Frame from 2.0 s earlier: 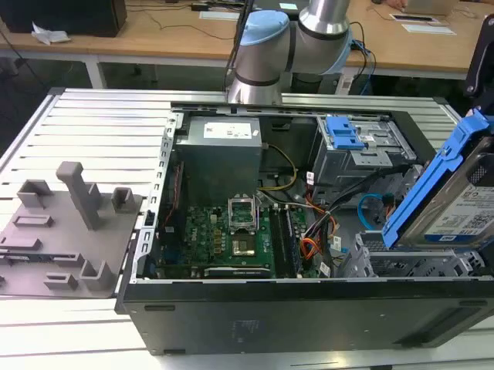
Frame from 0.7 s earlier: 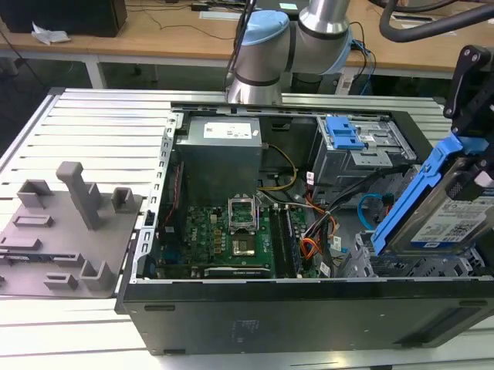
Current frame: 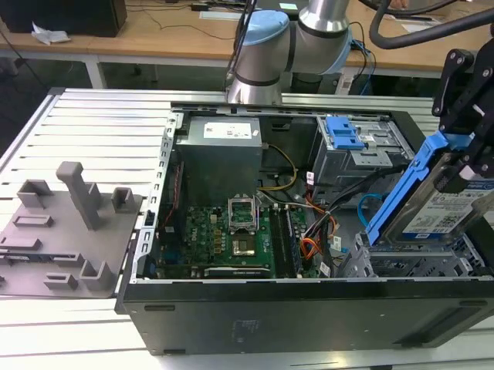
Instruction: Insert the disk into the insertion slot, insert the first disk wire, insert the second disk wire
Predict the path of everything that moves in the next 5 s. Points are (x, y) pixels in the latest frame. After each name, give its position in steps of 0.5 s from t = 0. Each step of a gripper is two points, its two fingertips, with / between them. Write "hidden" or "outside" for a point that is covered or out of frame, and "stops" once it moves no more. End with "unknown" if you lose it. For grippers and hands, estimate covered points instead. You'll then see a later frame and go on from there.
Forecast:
hard disk in blue caddy: (447, 197) (442, 202) (437, 207) (432, 211) (428, 216) (423, 220) (414, 231) (396, 250) (392, 254) stops
gripper: (435, 164)/(448, 184) (430, 172)/(442, 191) (425, 178)/(437, 198) (422, 183)/(434, 202) (418, 188)/(429, 208) (415, 193)/(426, 212) (414, 195)/(424, 214) (412, 192)/(426, 216) (414, 197)/(423, 213) (418, 205)/(419, 205) (420, 205)/(420, 205)

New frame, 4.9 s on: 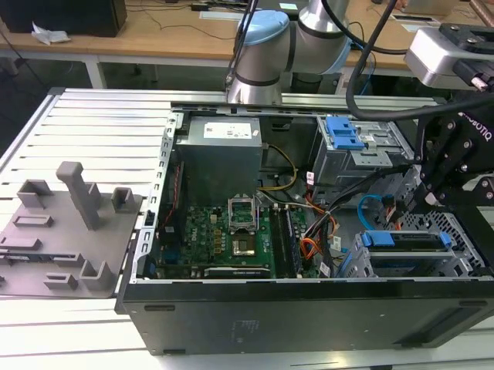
gripper: (418, 205)/(419, 205) (422, 208)/(422, 208) (417, 215)/(417, 215) (414, 221)/(415, 221) (415, 224)/(415, 224) (415, 224)/(415, 224) (415, 224)/(415, 224) (422, 224)/(422, 224) (424, 221)/(425, 221) (427, 217)/(427, 218) (430, 214)/(430, 214)

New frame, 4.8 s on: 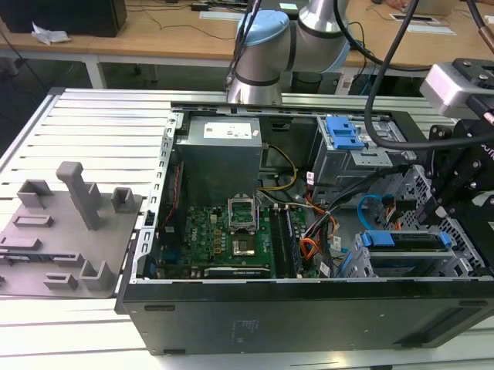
gripper: (428, 216)/(429, 216) (431, 212)/(431, 213) (430, 210)/(433, 215) (427, 205)/(436, 219) (425, 201)/(433, 215) (420, 193)/(427, 206) (413, 182)/(420, 194) (407, 187)/(413, 199) (405, 194)/(411, 206) (405, 196)/(410, 206) (406, 199)/(408, 203)

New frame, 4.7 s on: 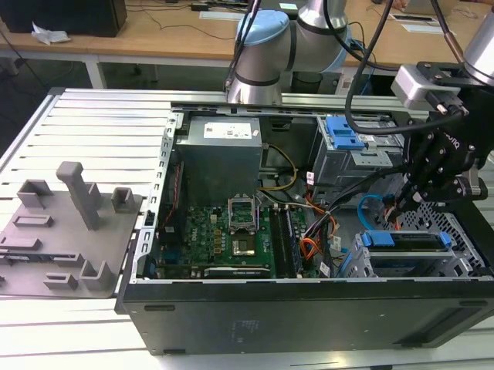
red-orange power cable with black connector: (396, 213) (397, 213) (397, 213) (398, 214) (400, 216) (402, 218) (404, 220) (406, 222) (407, 224) stops
gripper: (406, 198)/(409, 204) (406, 199)/(408, 203) (408, 199)/(410, 203) (411, 200)/(413, 204) (414, 206)/(416, 210) (417, 212)/(420, 216) (419, 215)/(421, 219) (418, 217)/(421, 221) (418, 220)/(420, 224) (423, 222)/(425, 226) (424, 225)/(427, 229)

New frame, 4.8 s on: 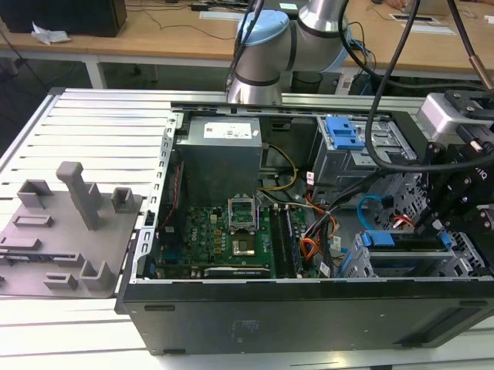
gripper: (425, 223)/(427, 228) (424, 226)/(426, 231) (424, 227)/(427, 232) (423, 224)/(429, 234) (426, 221)/(432, 230) (430, 216)/(436, 225) (433, 212)/(439, 221) (438, 206)/(444, 215) (442, 202)/(448, 211) (442, 201)/(448, 211) (445, 206)/(445, 206)

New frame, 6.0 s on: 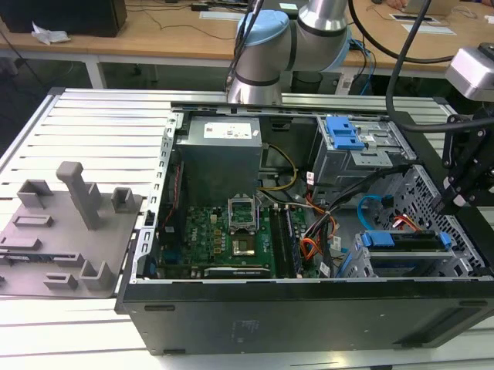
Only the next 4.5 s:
gripper: (445, 206)/(445, 206) (440, 211)/(440, 211) (419, 215)/(419, 216) (416, 216)/(416, 216) (416, 216)/(416, 216) (412, 211)/(419, 222) (410, 208)/(422, 225) (409, 207)/(422, 224) (407, 202)/(419, 219) (402, 194)/(414, 210)

